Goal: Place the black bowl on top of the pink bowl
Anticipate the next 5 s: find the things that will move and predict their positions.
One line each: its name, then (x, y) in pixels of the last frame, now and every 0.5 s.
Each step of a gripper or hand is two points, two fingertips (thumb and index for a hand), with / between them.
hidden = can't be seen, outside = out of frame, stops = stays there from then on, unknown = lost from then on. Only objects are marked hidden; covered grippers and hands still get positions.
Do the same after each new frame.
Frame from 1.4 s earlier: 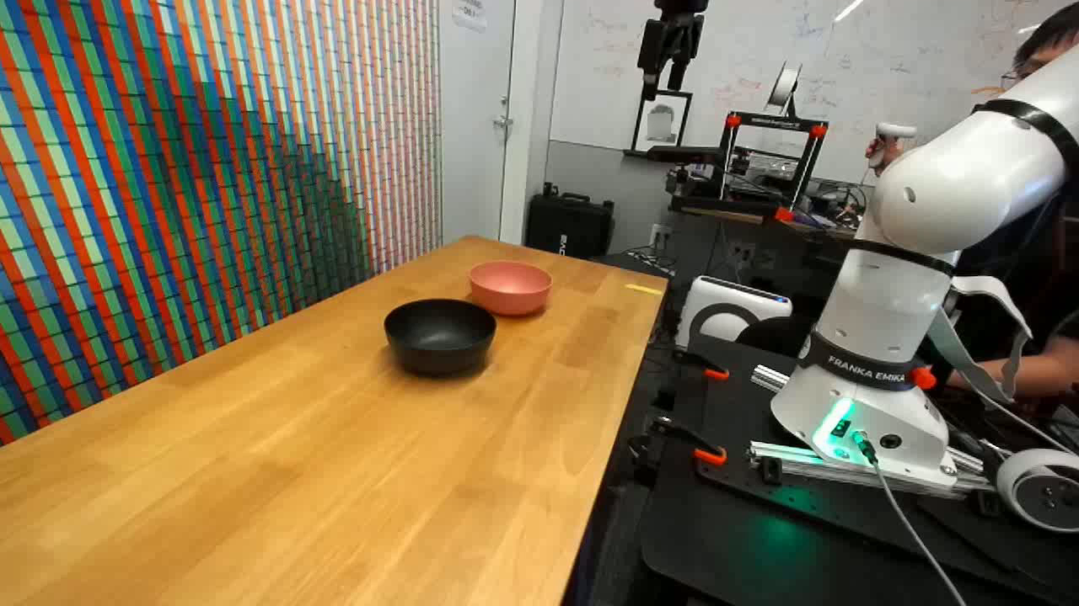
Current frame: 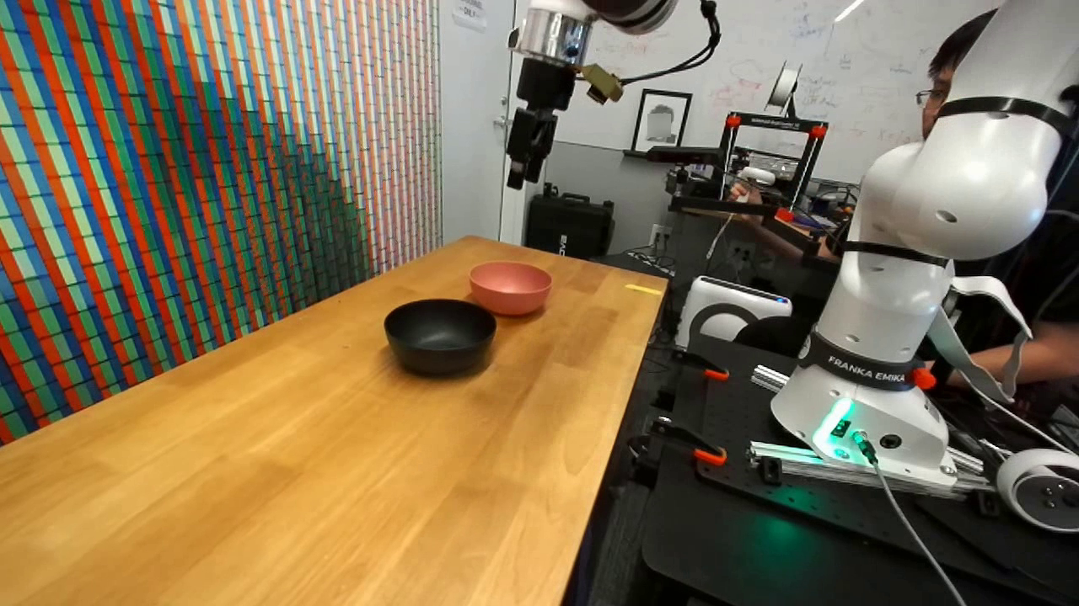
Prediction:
black bowl: (440, 335) (440, 335) (440, 335) (440, 335) (452, 335) (455, 334) (447, 309) (453, 269) (495, 242) (514, 252) (511, 274)
human hand: (744, 182)/(732, 192) (729, 220)/(719, 225) (717, 223)/(705, 231) (712, 230)/(700, 237) (710, 234)/(698, 240) (721, 218)/(709, 225) (736, 202)/(725, 210) (758, 185)/(746, 194) (771, 200)/(759, 206) (763, 209)/(752, 219) (760, 196)/(750, 205)
gripper: (530, 181)/(515, 188) (512, 244)/(500, 258) (498, 274)/(487, 293) (489, 295)/(476, 314) (484, 321)/(479, 328) (473, 316)/(471, 318) (468, 290)/(467, 292) (472, 248)/(471, 249) (525, 225)/(523, 225) (544, 235)/(542, 236) (545, 233)/(530, 239)

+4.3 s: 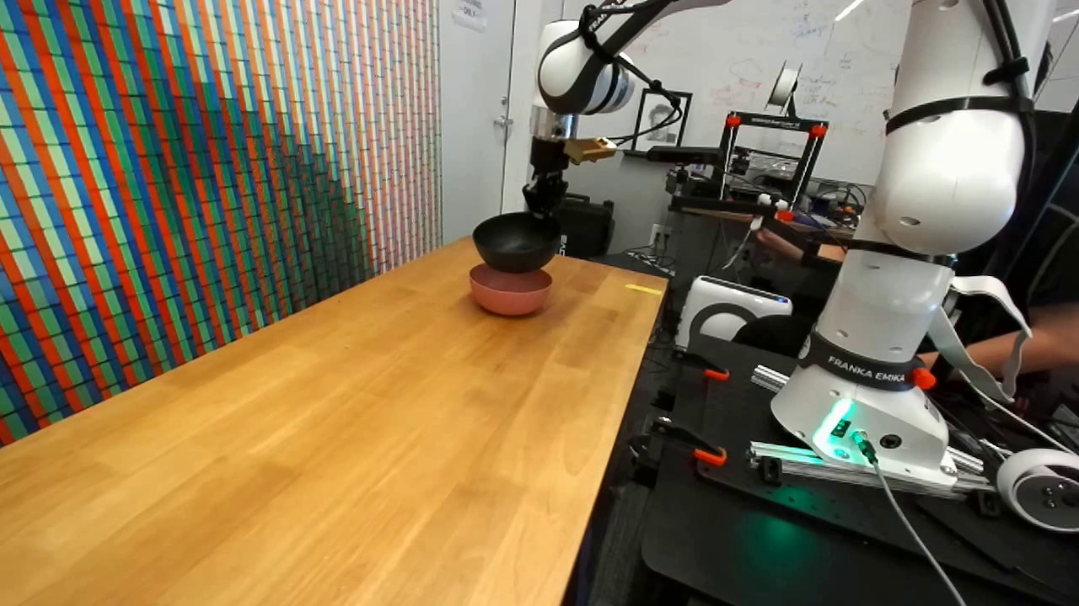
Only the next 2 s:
black bowl: (516, 242) (511, 272) stops
human hand: (764, 210)/(752, 221) (762, 207)/(752, 216) (754, 169)/(744, 178) (757, 158)/(746, 167) (765, 158)/(751, 167)
gripper: (542, 229)/(541, 230) (545, 236)/(535, 241) (533, 220)/(510, 227) (515, 187)/(494, 190) (509, 156)/(490, 160)

